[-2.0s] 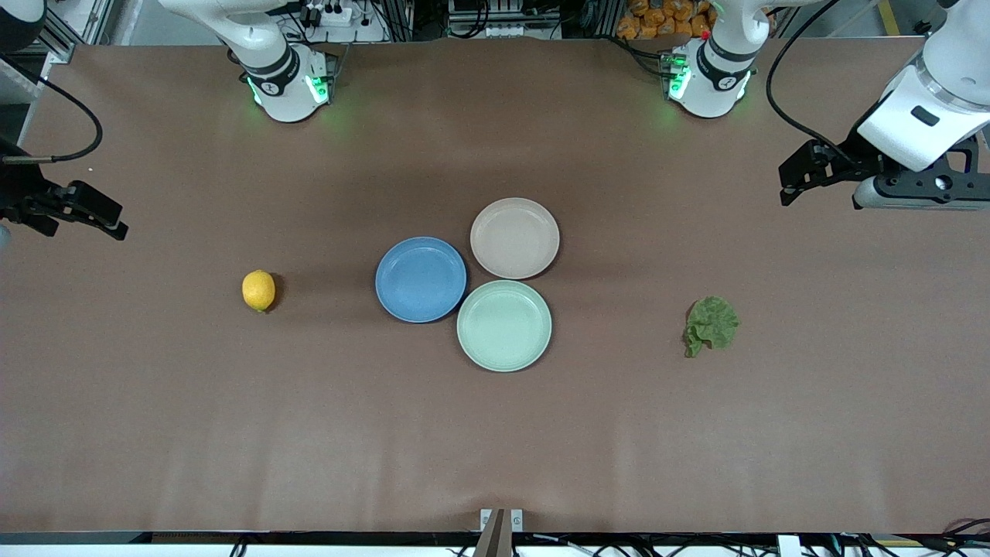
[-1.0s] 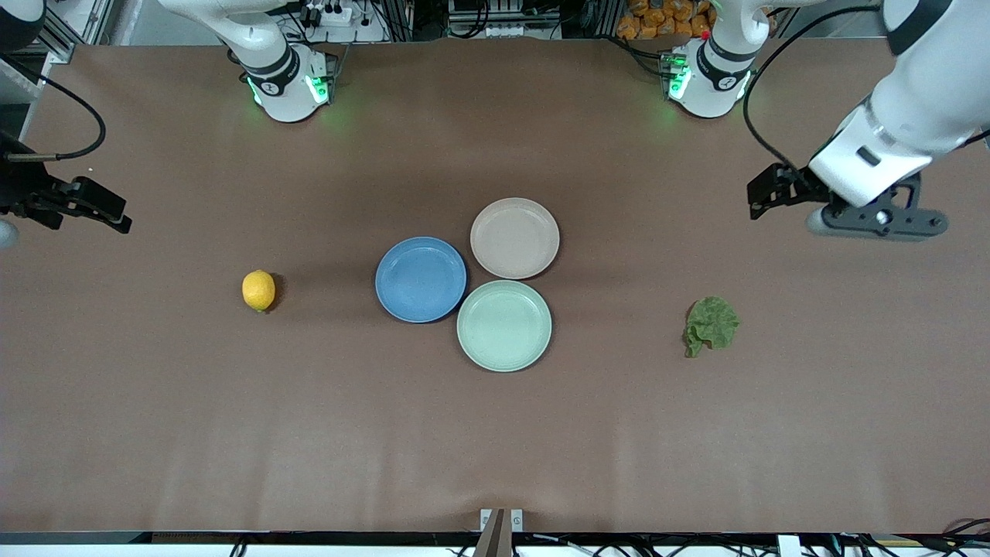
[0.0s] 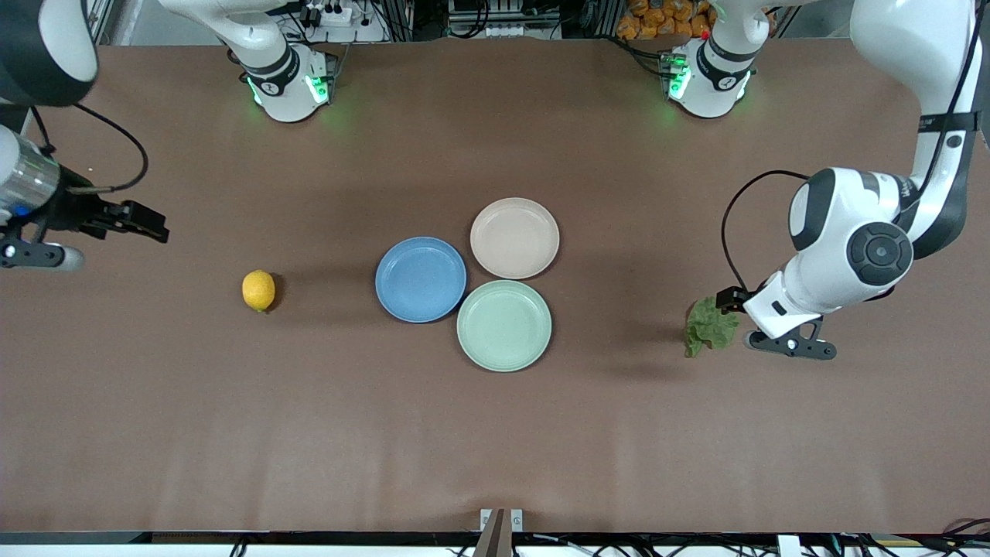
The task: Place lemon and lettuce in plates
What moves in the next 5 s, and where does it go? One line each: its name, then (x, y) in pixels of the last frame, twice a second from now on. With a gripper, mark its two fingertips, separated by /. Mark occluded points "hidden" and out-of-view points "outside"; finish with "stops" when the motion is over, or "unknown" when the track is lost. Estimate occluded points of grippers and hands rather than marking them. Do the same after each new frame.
yellow lemon: (258, 289) (258, 289) (258, 289) (258, 290) (258, 292) (258, 293) (258, 294) (260, 294) (278, 293) (309, 290) (341, 287)
robot's left gripper: (724, 310)/(773, 318) (703, 328)/(746, 340) (686, 328)/(727, 341) (685, 326)/(724, 339) (685, 324)/(724, 336) (696, 331)/(713, 336) (701, 337)/(703, 338) (675, 329)/(676, 329) (627, 299)/(629, 299) (571, 264)/(573, 264) (532, 234)/(534, 234)
robot's right gripper: (107, 233)/(164, 236) (150, 258)/(200, 261) (195, 267)/(239, 270) (209, 273)/(250, 276) (222, 282)/(262, 285) (233, 288)/(272, 291) (243, 291)/(280, 294) (252, 294)/(277, 295) (253, 294)/(277, 295) (269, 296)/(294, 297) (324, 290)/(349, 293)

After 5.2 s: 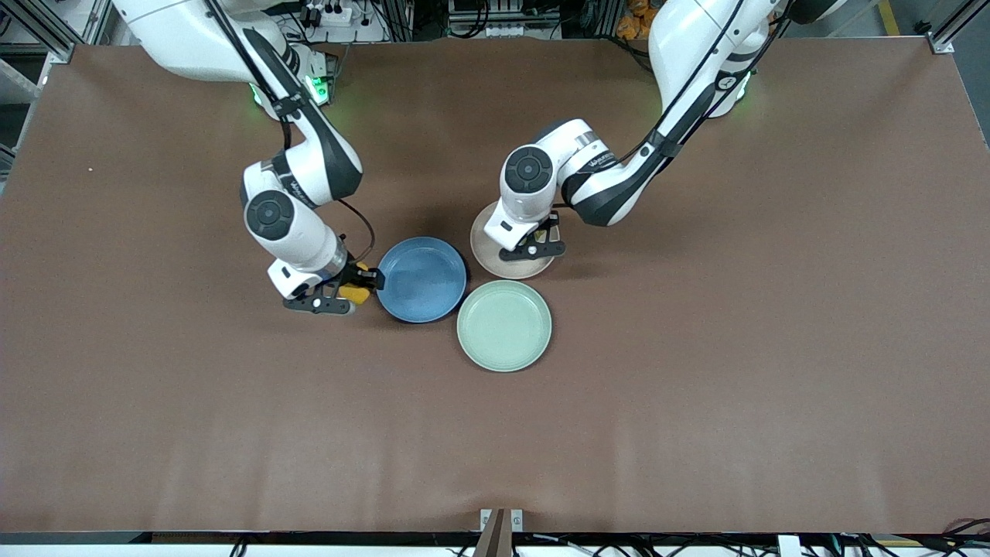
yellow lemon: (356, 286) (375, 286) (394, 285) (413, 285) stops
robot's left gripper: (524, 230)/(525, 230) (515, 234)/(537, 231) (527, 259)/(567, 252) (582, 303)/(623, 293) (643, 324)/(688, 320) (706, 331)/(753, 329) (716, 312)/(760, 307) (717, 272)/(761, 267) (722, 244)/(768, 239) (746, 243)/(798, 237) (786, 215)/(849, 213)
robot's right gripper: (347, 287)/(372, 289) (378, 282)/(402, 286) (401, 279)/(425, 282) (396, 282)/(431, 288) (389, 283)/(428, 290) (348, 286)/(390, 298) (262, 282)/(309, 291) (192, 274)/(245, 278) (137, 259)/(195, 259) (99, 243)/(161, 244) (61, 229)/(127, 233)

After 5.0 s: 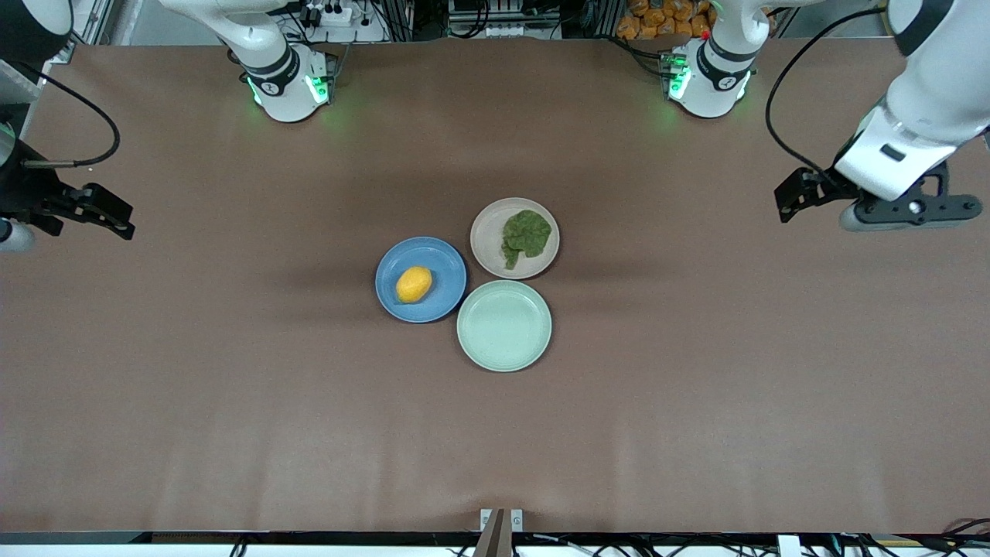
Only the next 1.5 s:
robot's left gripper: (784, 218)/(847, 216) (796, 192)/(863, 192) (798, 178)/(865, 183) (804, 172)/(872, 178)
robot's right gripper: (64, 230)/(129, 234) (53, 221)/(120, 225) (44, 218)/(111, 223) (37, 218)/(105, 223)

